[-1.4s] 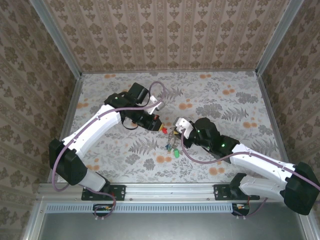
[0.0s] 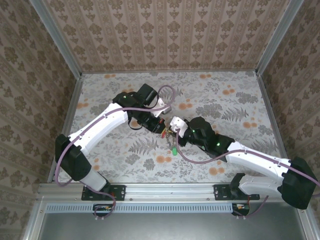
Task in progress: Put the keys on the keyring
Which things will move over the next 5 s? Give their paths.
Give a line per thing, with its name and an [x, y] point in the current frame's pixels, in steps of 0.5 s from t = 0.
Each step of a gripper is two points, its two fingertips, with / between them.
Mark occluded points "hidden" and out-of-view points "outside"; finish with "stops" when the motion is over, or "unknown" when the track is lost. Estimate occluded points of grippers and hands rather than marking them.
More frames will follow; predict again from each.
large metal keyring: [170, 138] [168, 137] [167, 135] [164, 134] [160, 133] [160, 132] [162, 131] [162, 130] [164, 128] [161, 131] [159, 132]
key with red tag: [163, 134] [163, 131] [162, 128] [160, 126] [158, 125] hidden [160, 130] [165, 136] [160, 131] stops
key with green tag: [174, 151] [173, 149] [171, 148] [167, 148] [160, 148] [158, 146] [160, 148] [162, 148] [170, 139] [168, 140] [159, 147]
key with blue tag: [169, 146] [167, 145] [165, 144] [160, 142] [154, 140] [152, 139] [153, 140] [155, 140] [159, 136] [156, 135] [154, 134]
robot's left gripper: [163, 131]/[164, 131] [164, 131]/[164, 131] [163, 130]/[163, 130] [160, 127]/[160, 127] [156, 121]/[156, 121] [154, 116]/[154, 116] [163, 129]/[163, 129] [164, 133]/[164, 133] [159, 126]/[159, 126] stops
robot's right gripper: [169, 128]/[169, 128] [168, 128]/[168, 128] [167, 128]/[167, 127] [164, 125]/[164, 125] [163, 124]/[163, 124] [162, 123]/[163, 123] [166, 122]/[166, 122] [167, 119]/[167, 118] [167, 118]/[167, 118] [164, 122]/[165, 121] [165, 122]/[165, 121]

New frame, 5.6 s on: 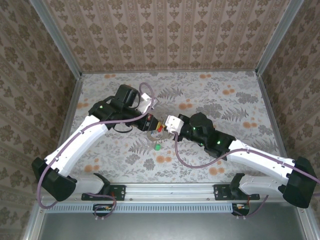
large metal keyring: [157, 131] [158, 132] [158, 133] [158, 133] [156, 133] [156, 132] [151, 134] [151, 137] [152, 138] stops
key with red tag: [160, 128] [161, 130] [156, 132] hidden hidden hidden [154, 130] [152, 133] [152, 134] stops
key with blue tag: [152, 133] [155, 136] [151, 139] hidden hidden hidden [145, 142] [147, 142] [148, 143] [148, 145] [148, 146]
robot's left gripper: [159, 126]/[160, 126] [161, 128]/[161, 128] [159, 129]/[159, 129] [157, 129]/[157, 129] [157, 129]/[157, 129] [155, 126]/[156, 131] [147, 122]/[149, 130] [147, 117]/[148, 121] [151, 123]/[152, 129] [150, 123]/[151, 128] [152, 127]/[152, 127]
robot's right gripper: [163, 122]/[163, 122] [162, 123]/[162, 123] [160, 125]/[160, 125] [159, 125]/[160, 124] [158, 124]/[158, 124] [158, 122]/[158, 122] [158, 121]/[158, 121] [156, 125]/[156, 125] [156, 127]/[156, 127] stops

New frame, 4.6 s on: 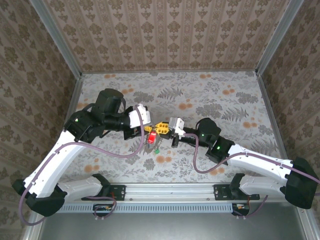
large metal keyring: [152, 140] [152, 140] [152, 140] [152, 137] [152, 134] [153, 134] [156, 134] [159, 135] [162, 137] [165, 139] [166, 140]
key with red tag: [152, 136] [152, 136] [152, 136] [153, 131] [155, 127] [157, 126] [160, 126] [163, 128] [165, 131] [167, 132] [167, 132]
key with green tag: [157, 151] [157, 152] [156, 152] [155, 149] [155, 146] [156, 146] [160, 146] [162, 147] [162, 151] [167, 152] [168, 153]
key with blue tag: [148, 145] [147, 146] [147, 146] [146, 143] [147, 141] [148, 141] [151, 141] [154, 142] [157, 144] [160, 147] [161, 148]
robot's left gripper: [151, 123]/[151, 129] [152, 128]/[152, 128] [152, 128]/[152, 128] [150, 122]/[150, 122] [150, 120]/[150, 120] [151, 120]/[151, 120] [153, 118]/[153, 118] [157, 121]/[157, 121] [161, 122]/[161, 122] [163, 126]/[163, 126] [164, 125]/[164, 126]
robot's right gripper: [155, 128]/[155, 128] [154, 129]/[154, 129] [155, 130]/[157, 125] [160, 129]/[162, 123] [153, 121]/[157, 117] [156, 120]/[156, 119] [161, 118]/[161, 118] [161, 124]/[162, 123] [172, 125]/[174, 121] [171, 122]/[172, 118] [170, 128]/[170, 124]

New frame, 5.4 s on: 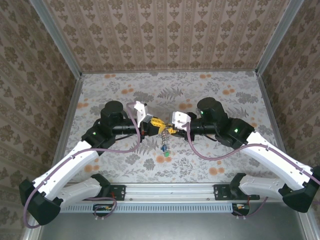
large metal keyring: [165, 140] [167, 140] [167, 141] [168, 143] [168, 144] [167, 146] [168, 146] [168, 145] [169, 146] [172, 147] [171, 148]
key with red tag: [167, 132] [169, 133] [171, 136] [171, 137] [170, 139] [173, 140] [173, 140] stops
key with green tag: [166, 154] [170, 150] [171, 154] [170, 157] [170, 159] [164, 159] [168, 158] [170, 153] [170, 155] [171, 158] [169, 160]
key with blue tag: [163, 148] [164, 149] [164, 151] [164, 152] [164, 153] [167, 153] [166, 154] [163, 151] [163, 151] [164, 154] [164, 154]
robot's left gripper: [165, 126]/[165, 126] [167, 126]/[167, 126] [168, 128]/[168, 128] [168, 131]/[168, 131] [166, 132]/[167, 136] [169, 133]/[170, 137] [168, 132]/[169, 141] [164, 132]/[166, 140] [167, 134]/[167, 138] [169, 135]/[169, 137] [169, 137]/[169, 137]
robot's right gripper: [168, 130]/[168, 126] [169, 129]/[170, 123] [168, 131]/[169, 129] [170, 133]/[170, 132] [171, 134]/[171, 134] [173, 134]/[173, 134] [173, 136]/[173, 135] [173, 135]/[173, 135] [173, 136]/[173, 136] stops

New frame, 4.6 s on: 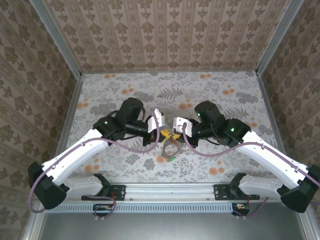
key with red tag: [174, 142] [174, 142] [174, 143] [174, 143] [174, 143] [175, 143] [175, 144] [175, 144] [175, 144] [175, 139] [177, 136]
key with green tag: [171, 159] [169, 160] [169, 161] [170, 155] [165, 151] [161, 156] [159, 158] [164, 158] [169, 158] [172, 160] [174, 161]
robot's left gripper: [169, 136]/[169, 137] [170, 137]/[170, 137] [171, 136]/[171, 136] [167, 133]/[168, 139] [160, 133]/[161, 140] [169, 138]/[170, 141] [172, 140]/[172, 142] [168, 133]/[168, 138] [171, 138]/[171, 140] [173, 140]/[173, 140] [170, 133]/[170, 134]

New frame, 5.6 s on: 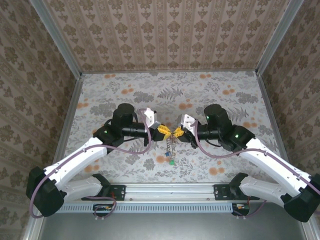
key with green tag: [171, 162] [174, 157] [170, 158] [174, 154] [173, 157] [172, 160] [170, 160] [168, 156] [167, 153] [171, 152] [172, 157]
key with blue tag: [167, 154] [171, 151] [167, 155] [168, 155] [166, 154] [165, 154] [164, 154] [164, 154] [167, 153] [172, 152] [175, 153]
robot's left gripper: [170, 134]/[170, 134] [171, 132]/[171, 132] [171, 133]/[171, 134] [169, 134]/[170, 139] [172, 137]/[172, 140] [171, 137]/[171, 137] [169, 133]/[169, 134] [169, 133]/[169, 133] [169, 134]/[169, 134] [170, 133]/[170, 137] [171, 132]/[172, 133]

